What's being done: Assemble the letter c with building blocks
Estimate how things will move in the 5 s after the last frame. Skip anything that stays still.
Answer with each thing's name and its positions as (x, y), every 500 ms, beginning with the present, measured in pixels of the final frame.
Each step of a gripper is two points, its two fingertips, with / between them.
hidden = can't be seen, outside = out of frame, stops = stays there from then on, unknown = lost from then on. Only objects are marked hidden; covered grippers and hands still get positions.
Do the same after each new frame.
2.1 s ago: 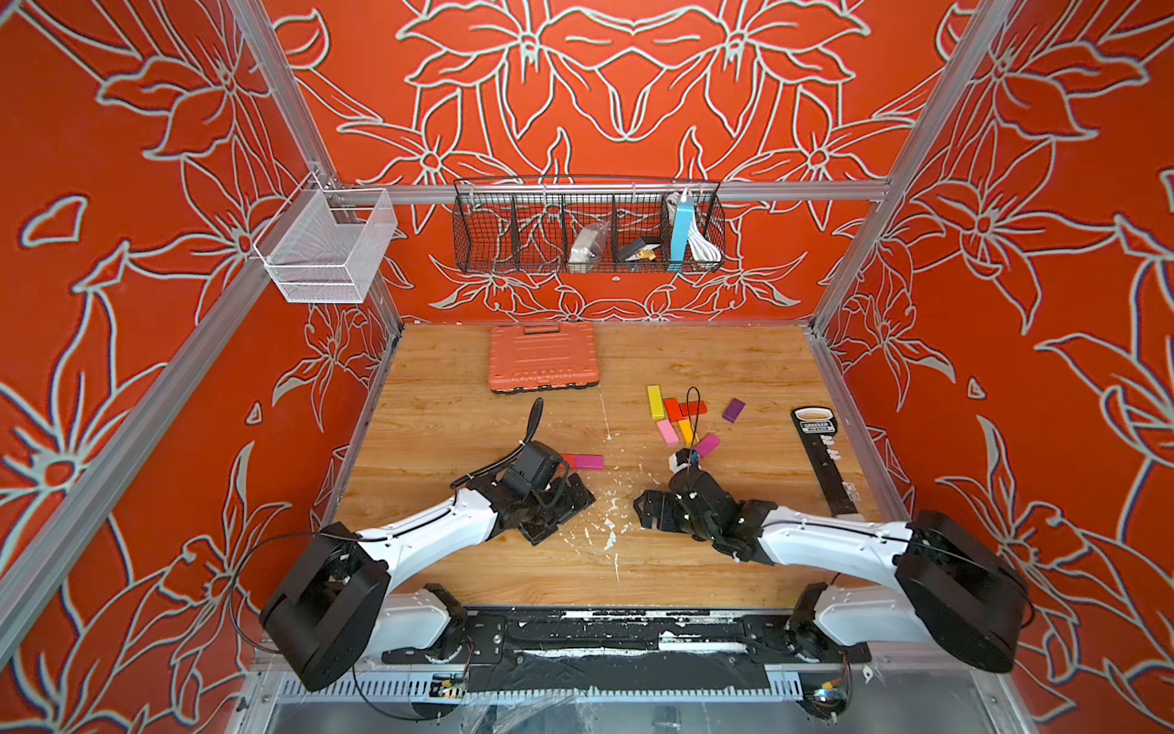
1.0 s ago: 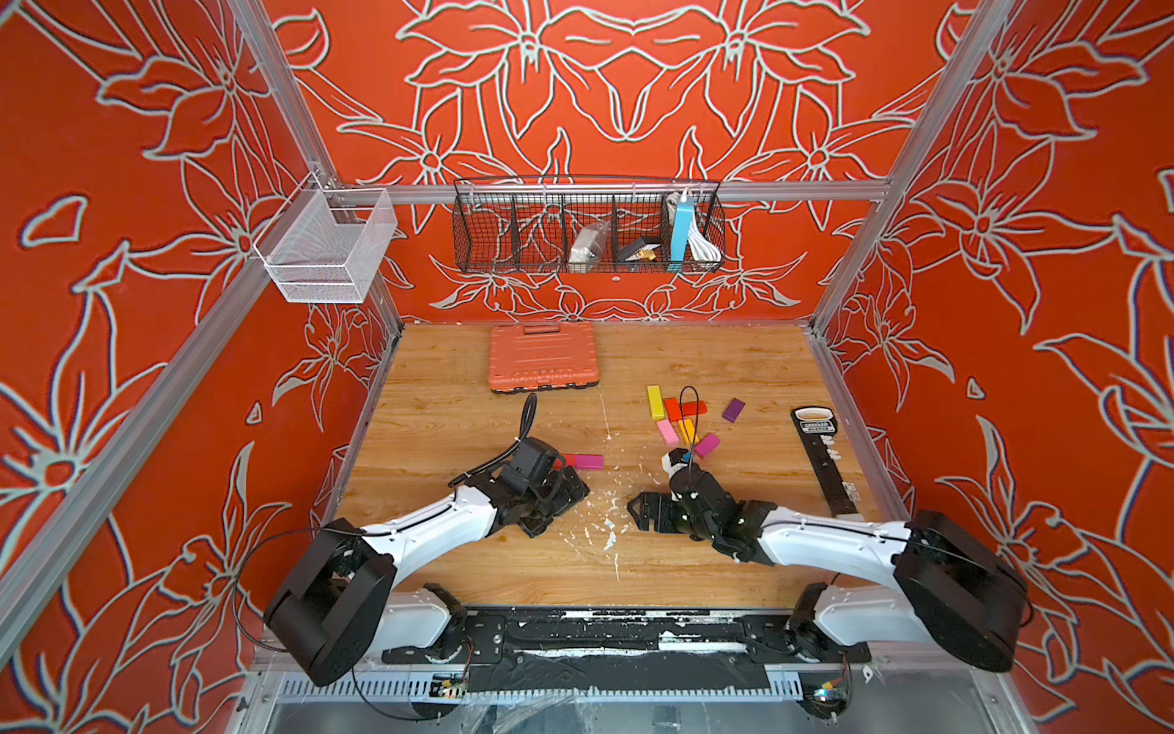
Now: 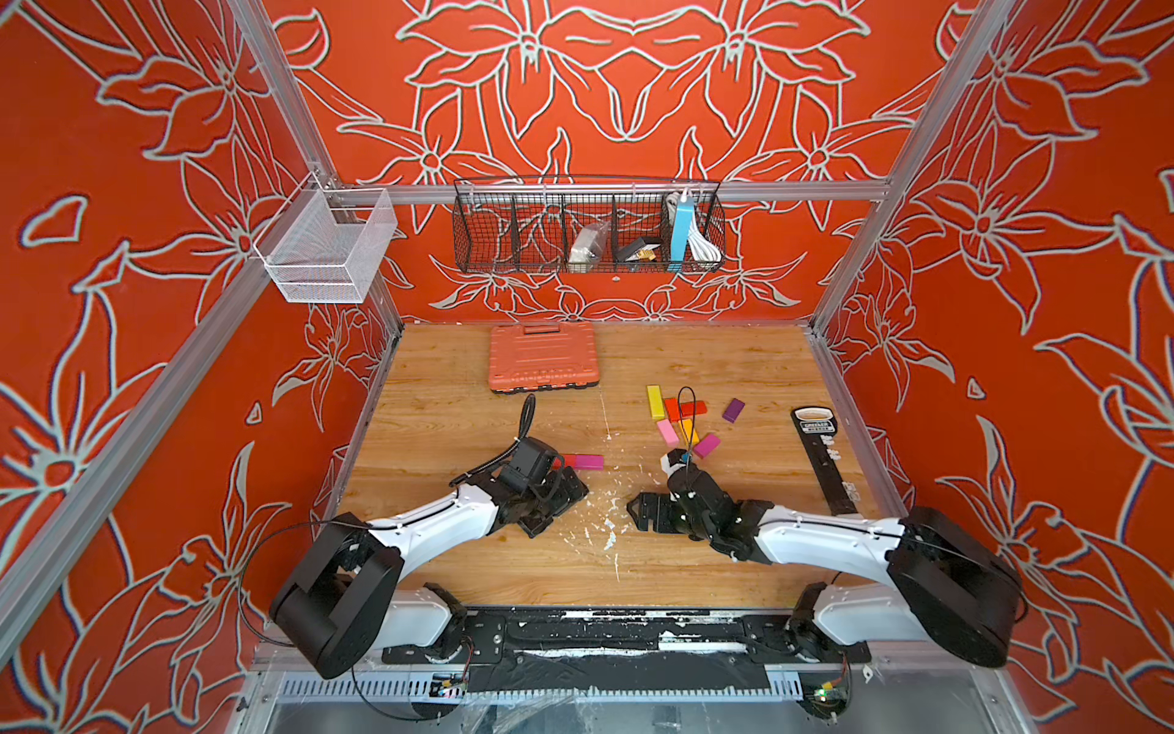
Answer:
left gripper: (589, 490)/(532, 536) (589, 489)/(532, 535) (588, 487)/(532, 533) (587, 484)/(532, 532) (588, 483)/(531, 531) (583, 473)/(525, 523) (566, 432)/(516, 476) (571, 424)/(524, 464) stops
right gripper: (627, 505)/(638, 528) (626, 504)/(637, 528) (626, 503)/(637, 528) (626, 503)/(637, 528) (625, 499)/(637, 523) (635, 479)/(648, 505) (625, 458)/(634, 483) (611, 460)/(619, 481) stops

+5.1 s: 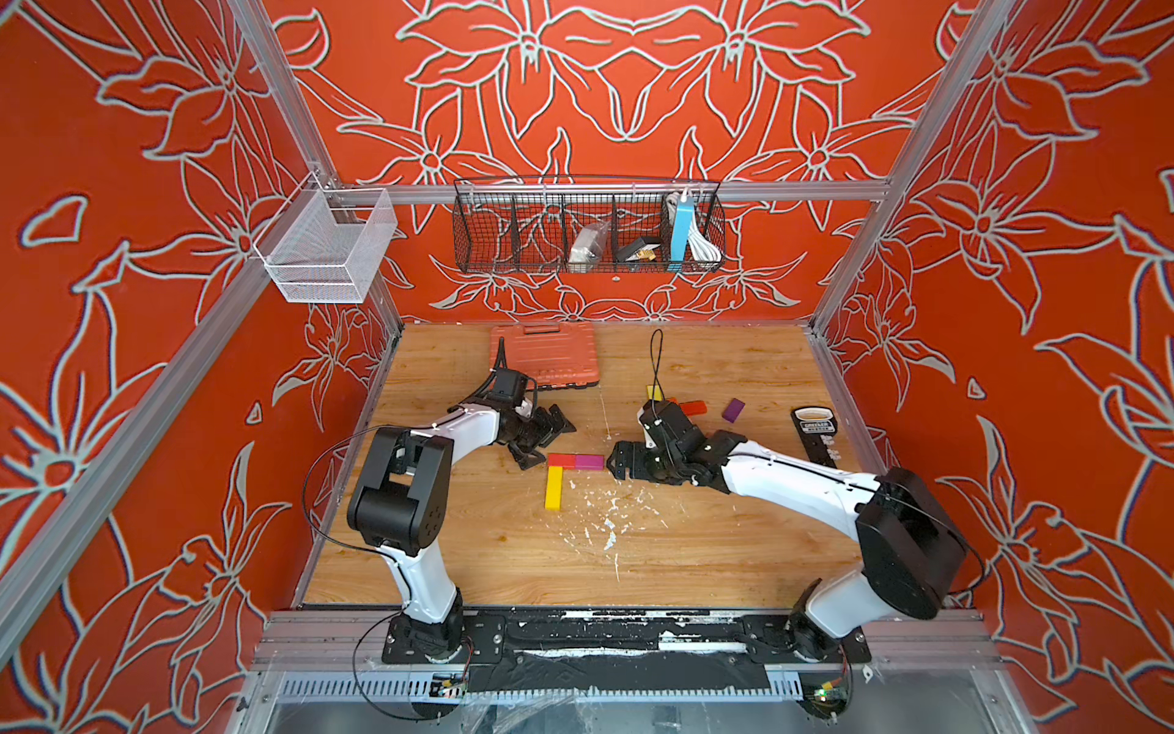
right gripper: (609, 459)/(616, 479) (609, 458)/(616, 478) (611, 456)/(619, 476) (640, 445)/(645, 465) (704, 418)/(703, 439) (697, 413)/(697, 434) (696, 424)/(701, 444) (701, 429)/(708, 449) (713, 413)/(727, 433) (719, 392)/(749, 411) (718, 400)/(746, 414)

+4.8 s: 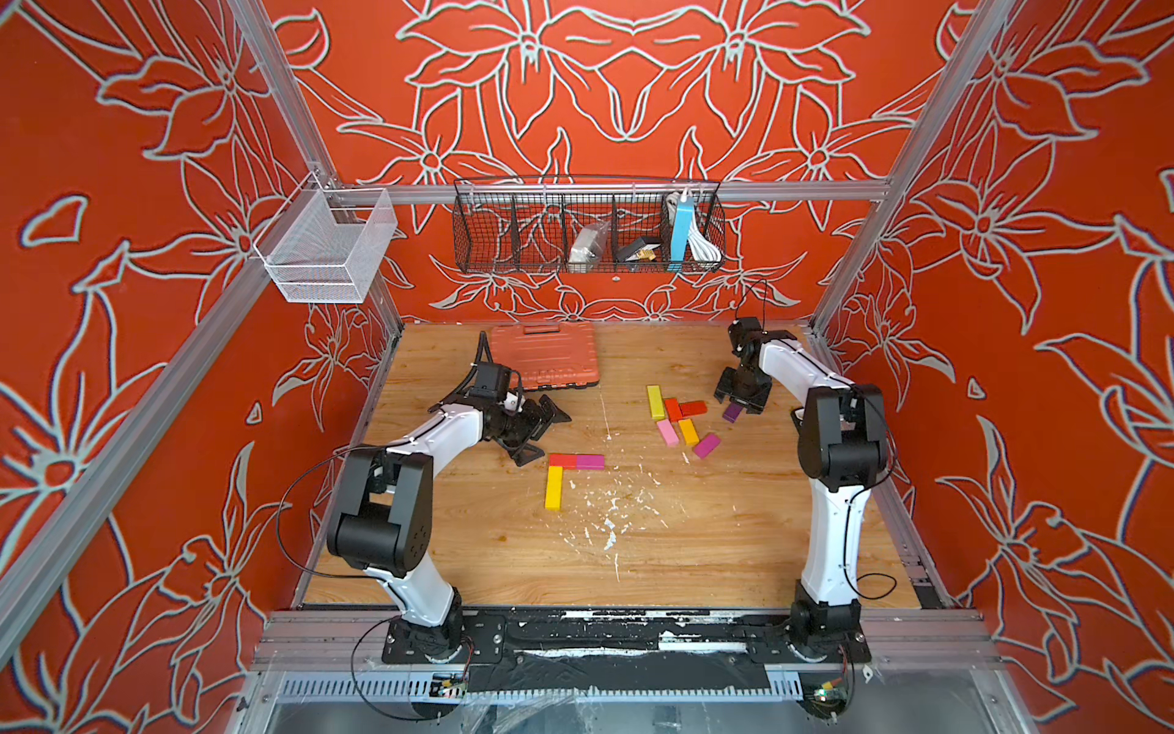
dark purple block: (734, 409) (736, 411) (737, 427) hidden hidden hidden hidden (561, 527) stops
left gripper: (570, 418)/(543, 455) (570, 420)/(543, 455) (567, 417)/(541, 453) (537, 425)/(511, 464) (515, 428)/(493, 470) (510, 429)/(490, 472) (512, 433)/(492, 473) (514, 437)/(494, 478) (522, 452)/(503, 493) (547, 483)/(522, 524) (559, 491)/(532, 532)
right gripper: (715, 395)/(747, 411) (723, 407)/(745, 418) (724, 422)/(746, 433) (639, 472)/(654, 489) (565, 539)/(589, 560) (545, 536)/(569, 556) (547, 541)/(574, 561) (560, 530)/(584, 550) (567, 520)/(587, 542) (586, 505)/(598, 527) (576, 505)/(592, 525)

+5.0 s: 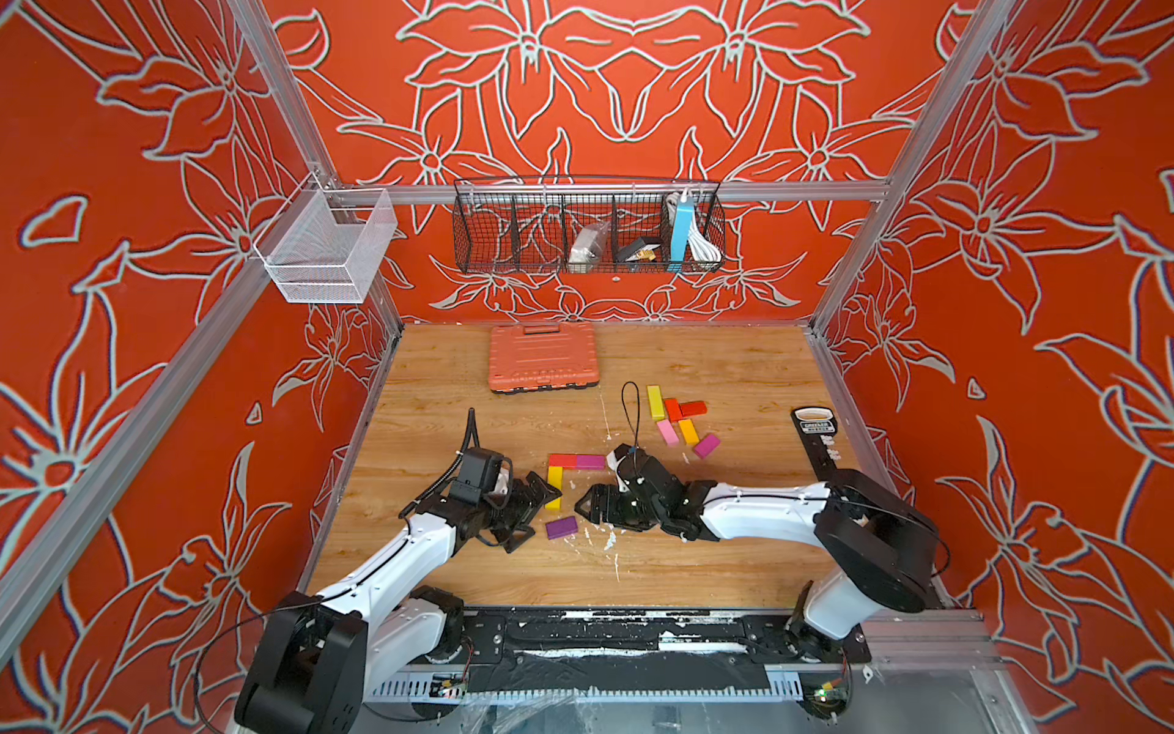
left gripper: (560, 492)/(532, 532) (558, 484)/(530, 523) (523, 460)/(504, 500) (514, 452)/(496, 494) stops
right gripper: (576, 505)/(593, 525) (578, 510)/(591, 528) (563, 542)/(582, 568) (553, 548)/(572, 573) (549, 537)/(568, 564) (546, 529)/(563, 557) (544, 524)/(561, 554) (541, 521)/(557, 550) stops

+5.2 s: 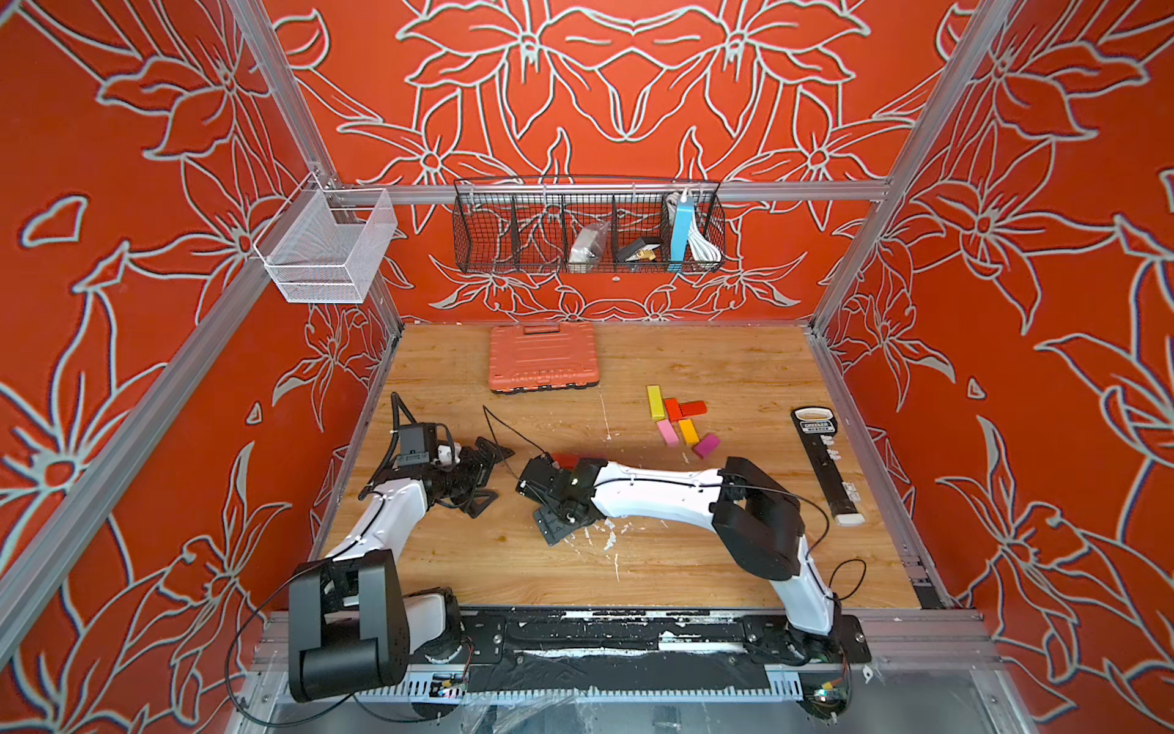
right gripper: (536, 516)/(550, 545) (563, 496)/(576, 524) (557, 506)/(572, 536) (545, 519)/(563, 552) (545, 519)/(564, 548) (547, 517)/(565, 547) (547, 517)/(563, 545) (545, 516)/(561, 541) (543, 517)/(560, 545) (537, 514)/(552, 543) (535, 514)/(549, 542)

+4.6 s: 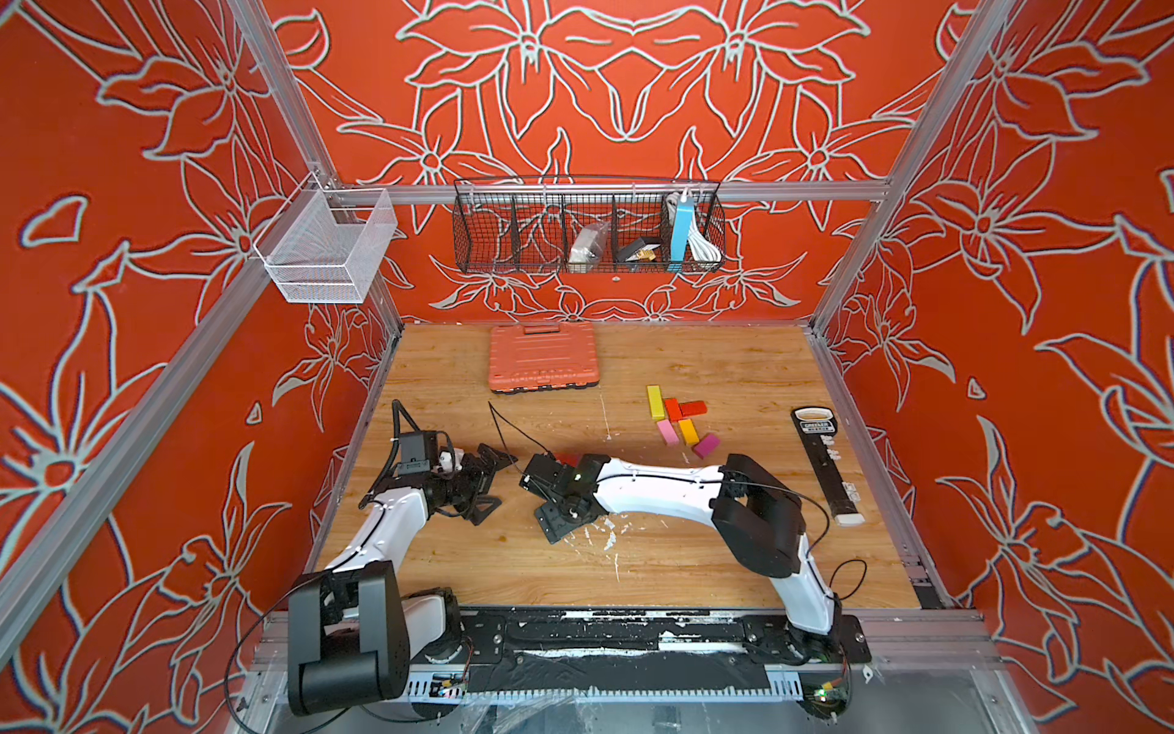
left gripper: (517, 459)/(501, 499) (517, 459)/(501, 499) (517, 459)/(501, 499) (524, 461)/(505, 501) (534, 457)/(513, 497) (541, 452)/(519, 493) (543, 451)/(521, 492) (543, 451)/(521, 492) (542, 450)/(520, 490) (539, 448)/(517, 486) (527, 448)/(505, 488)
right gripper: (536, 514)/(550, 543) (534, 514)/(549, 542) (540, 506)/(556, 533) (609, 459)/(617, 485) (677, 432)/(690, 451) (691, 435)/(715, 447) (694, 440)/(719, 449) (702, 444)/(723, 453) (692, 450)/(709, 461) (655, 466)/(662, 484) (598, 508)/(615, 529)

